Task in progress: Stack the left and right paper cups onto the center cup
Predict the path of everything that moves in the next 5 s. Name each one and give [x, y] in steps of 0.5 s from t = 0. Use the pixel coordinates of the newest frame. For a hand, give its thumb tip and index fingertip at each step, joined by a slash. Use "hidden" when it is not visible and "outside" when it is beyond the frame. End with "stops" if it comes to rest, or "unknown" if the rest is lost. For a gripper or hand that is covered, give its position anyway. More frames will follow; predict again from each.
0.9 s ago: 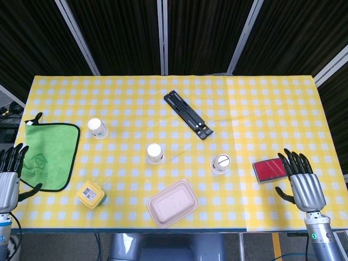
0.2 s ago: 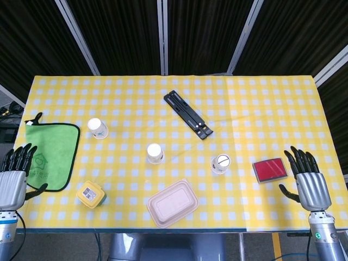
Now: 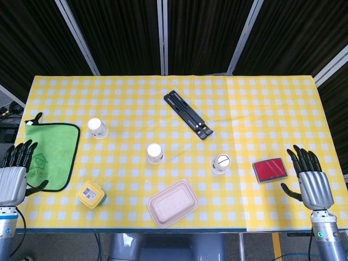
white paper cup: [98, 128] [98, 128] [98, 128] [98, 128] [98, 129] [100, 126] [127, 128] [150, 142] [154, 148] [156, 152] [156, 152]
left robot hand: [47, 181]/[37, 143] [60, 152]/[59, 119] [78, 128]/[82, 104] [86, 130]/[90, 111] [92, 132]/[96, 116] [95, 130]/[99, 115] [120, 134]/[127, 118] [142, 148]/[152, 133] [146, 153]/[156, 139] [149, 156]/[165, 132] [115, 153]/[123, 118]
right robot hand: [282, 184]/[288, 150] [286, 181]/[293, 146] [289, 176]/[299, 142] [290, 175]/[300, 141] [291, 175]/[301, 140] [292, 175]/[302, 140] stops

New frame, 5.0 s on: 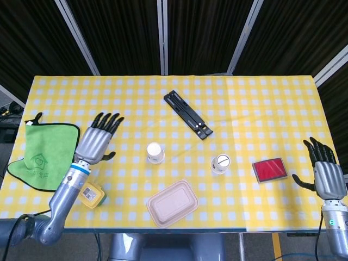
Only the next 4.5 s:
white paper cup with black line: [221, 164] [221, 164] [221, 164] [221, 164] [220, 165] [208, 157] [180, 148] [168, 151] [159, 150] [155, 151]
left robot hand: [115, 153]/[123, 118] [66, 169]/[62, 129] [63, 169]/[57, 130] [62, 170]/[57, 130] [63, 169]/[57, 130] [62, 168]/[56, 129] [60, 167]/[54, 127] [58, 166]/[49, 125] [58, 165]/[48, 125] [56, 165]/[46, 125]
right robot hand: [293, 175]/[304, 140] [263, 172]/[262, 147] [239, 174]/[234, 150] [229, 174]/[223, 152] [224, 171]/[221, 154] [212, 164]/[208, 148] [186, 155]/[181, 139] [174, 158]/[168, 142] [165, 157]/[159, 142] [159, 157]/[150, 136]

